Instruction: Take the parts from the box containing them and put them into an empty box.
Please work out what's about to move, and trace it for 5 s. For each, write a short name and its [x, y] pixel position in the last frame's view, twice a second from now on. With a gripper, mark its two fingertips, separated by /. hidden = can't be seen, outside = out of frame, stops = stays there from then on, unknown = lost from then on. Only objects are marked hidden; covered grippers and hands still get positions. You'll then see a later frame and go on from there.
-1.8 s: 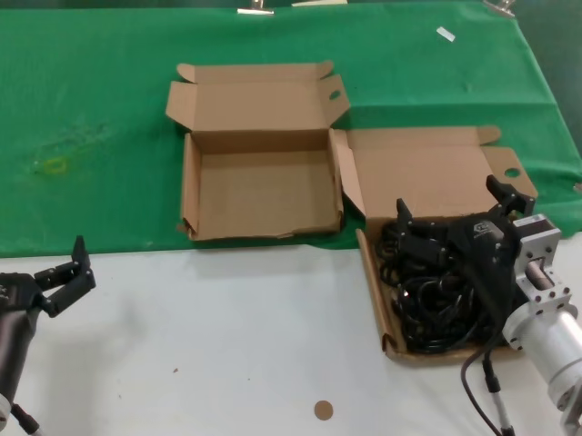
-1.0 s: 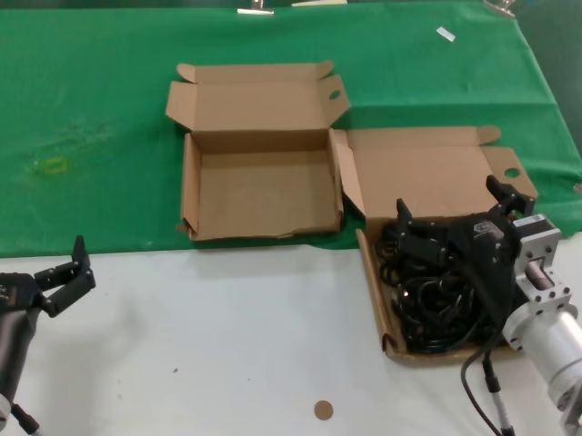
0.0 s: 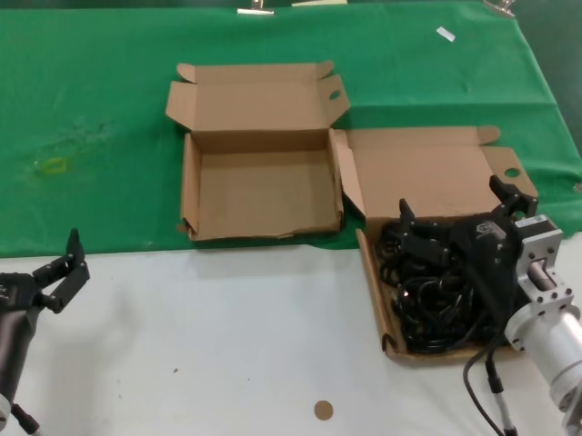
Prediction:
bundled black power cord: [460, 299] [460, 299] [460, 299] [460, 299] [460, 299] [460, 299] [460, 299] [460, 298] [459, 300] [457, 284] [399, 255]
robot's left gripper: outside/[78, 234] [6, 231]/[61, 228] [22, 227]/[48, 226] [31, 226]/[39, 225] stops
robot's right gripper: [406, 206]/[493, 183] [432, 196]/[520, 169] [439, 201]/[519, 149] [431, 244]/[481, 163] [446, 282]/[463, 188] [474, 307]/[462, 214] [489, 332]/[461, 247] [489, 329]/[462, 257] [478, 319]/[460, 275] [466, 298]/[459, 281] [450, 252]/[447, 243]

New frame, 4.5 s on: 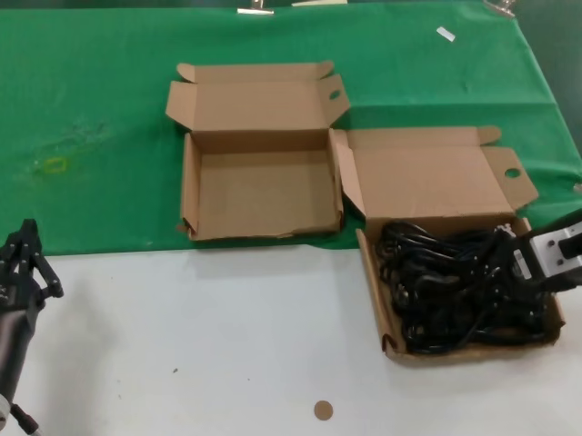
bundled black power cord: [457, 284] [399, 255] [342, 225] [292, 198] [269, 180] [254, 177] [251, 195] [250, 203] stops
robot's left gripper: [32, 226]/[38, 225] [32, 226]/[38, 225] [32, 226]/[38, 225] [32, 226]/[38, 225] [32, 226]/[38, 225] [32, 226]/[38, 225] [32, 226]/[38, 225] [31, 226]/[39, 225] [23, 227]/[47, 226] [6, 231]/[61, 228] outside/[77, 233]
robot's right gripper: [466, 298]/[459, 281] [450, 252]/[447, 243] [378, 221]/[375, 212] [288, 205]/[285, 196] [248, 179]/[246, 171] [255, 170]/[253, 162] [258, 168]/[254, 146] [255, 175]/[248, 131] [236, 197]/[243, 122] [238, 201]/[272, 124] [272, 198]/[330, 135]

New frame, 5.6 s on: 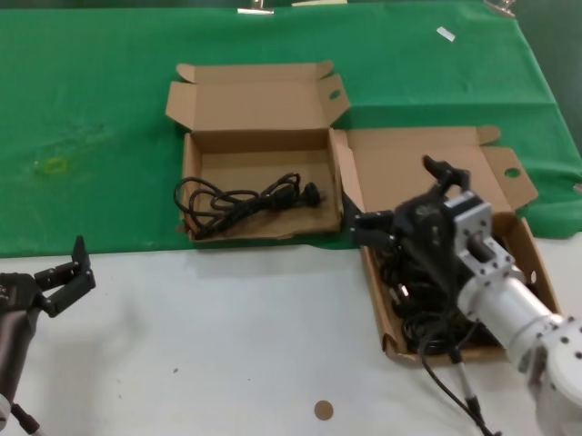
robot's right gripper: [350, 200]/[427, 162] [405, 206]/[491, 184] stops

